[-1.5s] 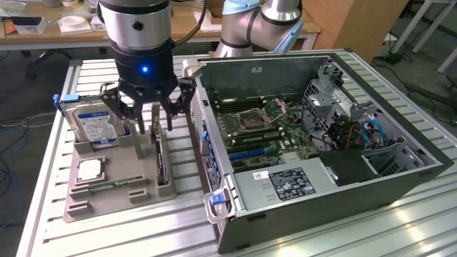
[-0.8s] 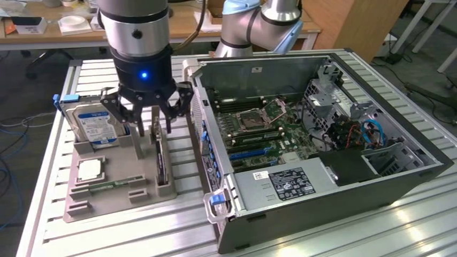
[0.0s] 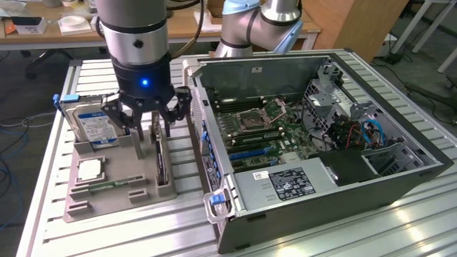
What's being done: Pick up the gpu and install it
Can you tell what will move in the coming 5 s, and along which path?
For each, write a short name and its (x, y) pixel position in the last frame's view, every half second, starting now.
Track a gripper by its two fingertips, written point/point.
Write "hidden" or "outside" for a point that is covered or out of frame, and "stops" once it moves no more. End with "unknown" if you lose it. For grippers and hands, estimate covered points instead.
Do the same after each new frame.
gripper: (167, 135)/(143, 138) (167, 138)/(144, 141) (167, 141)/(145, 144) (168, 143)/(145, 147) (169, 145)/(146, 149) (170, 147)/(148, 151) (170, 149)/(148, 153) (170, 152)/(149, 156) stops

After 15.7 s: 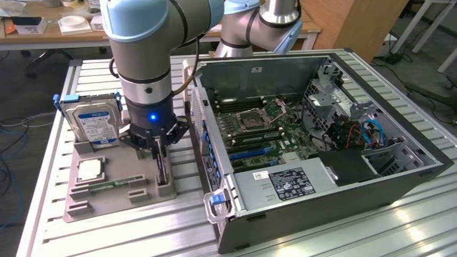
slim graphics card: (160, 156) (160, 155) (160, 155) (160, 154) (160, 153) (159, 152) (159, 152) (159, 151) (158, 150) (157, 148) (157, 145)
gripper: (163, 155)/(156, 157) (163, 155)/(156, 157) (163, 153)/(155, 155) (163, 152)/(155, 153) (162, 150)/(155, 151) (162, 149)/(155, 150) (162, 148)/(154, 150) (162, 149)/(154, 150) (162, 148)/(154, 149) (162, 146)/(154, 147) (161, 143)/(153, 144)

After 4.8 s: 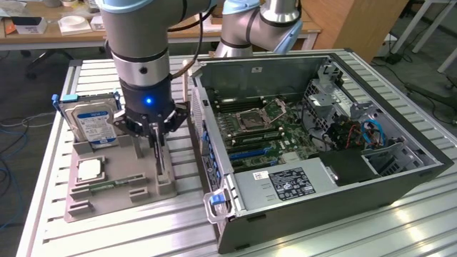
slim graphics card: (157, 146) (157, 143) (156, 140) (155, 137) (155, 136) (154, 135) (154, 135) (154, 134) stops
gripper: (161, 144)/(153, 146) (161, 141)/(153, 142) (160, 138)/(152, 139) (159, 135)/(151, 136) (159, 133)/(150, 134) (159, 133)/(150, 134) (159, 132)/(150, 133) (158, 131)/(150, 132) stops

